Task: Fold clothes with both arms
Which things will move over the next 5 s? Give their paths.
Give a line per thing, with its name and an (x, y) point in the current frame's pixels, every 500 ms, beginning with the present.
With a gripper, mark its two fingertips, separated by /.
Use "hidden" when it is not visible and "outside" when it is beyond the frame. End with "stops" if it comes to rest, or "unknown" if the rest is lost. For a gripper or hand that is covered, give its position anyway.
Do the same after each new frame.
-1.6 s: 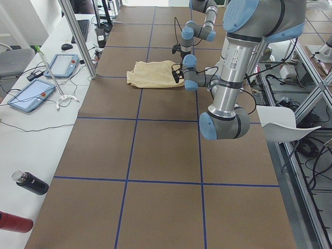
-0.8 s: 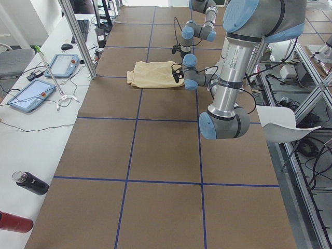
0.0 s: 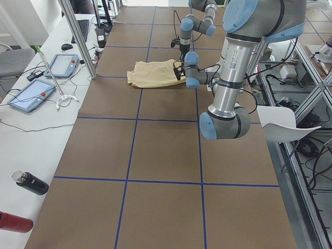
pale yellow garment: (157, 74) (164, 74) (169, 74) (164, 75) (159, 76) (157, 76) stops
robot's left gripper: (188, 78)/(188, 78) (200, 76)/(200, 76) (201, 71)/(201, 70) (182, 68)/(182, 68) (157, 71)/(157, 71) (152, 79)/(152, 79) (152, 81)/(152, 81) (152, 80)/(152, 79) (149, 84)/(146, 75) (147, 86)/(144, 75) (147, 87)/(144, 76)
robot's right gripper: (184, 64)/(184, 64) (192, 62)/(193, 62) (189, 60)/(189, 60) (170, 54)/(170, 54) (152, 57)/(152, 57) (146, 63)/(147, 63) (146, 64)/(146, 63) (145, 64)/(146, 63) (141, 61)/(145, 56) (151, 68)/(153, 63) (158, 76)/(158, 69)

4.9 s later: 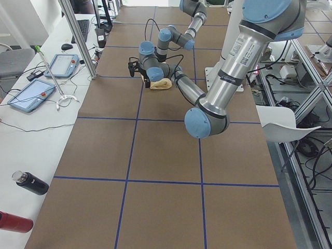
robot's left gripper: (147, 87)/(144, 76) (147, 88)/(144, 76) (147, 88)/(144, 77) (145, 89)/(142, 77) (140, 92)/(140, 80) (131, 107)/(133, 94) (116, 130)/(123, 117) (112, 156)/(121, 141) (116, 172)/(125, 155) (123, 186)/(133, 168) (137, 192)/(144, 173)
robot's right gripper: (158, 76)/(158, 69) (154, 78)/(153, 70) (142, 78)/(142, 70) (137, 76)/(136, 69) (137, 63)/(137, 56) (140, 38)/(139, 32) (147, 18)/(145, 12) (155, 8)/(152, 3) (159, 8)/(156, 3) (160, 6)/(158, 1) (162, 8)/(160, 3)

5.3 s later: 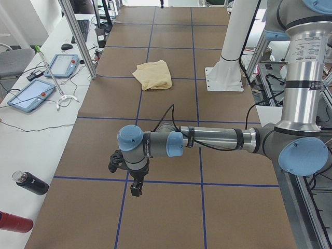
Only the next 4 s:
robot's left gripper: (140, 193)/(146, 174) (140, 193)/(146, 174) (139, 192)/(145, 174) (138, 192)/(145, 173) (138, 190)/(144, 172) (139, 190)/(143, 171) stops
robot's right gripper: (163, 8)/(161, 4) (165, 8)/(165, 4) (165, 1)/outside outside (166, 3)/outside stops

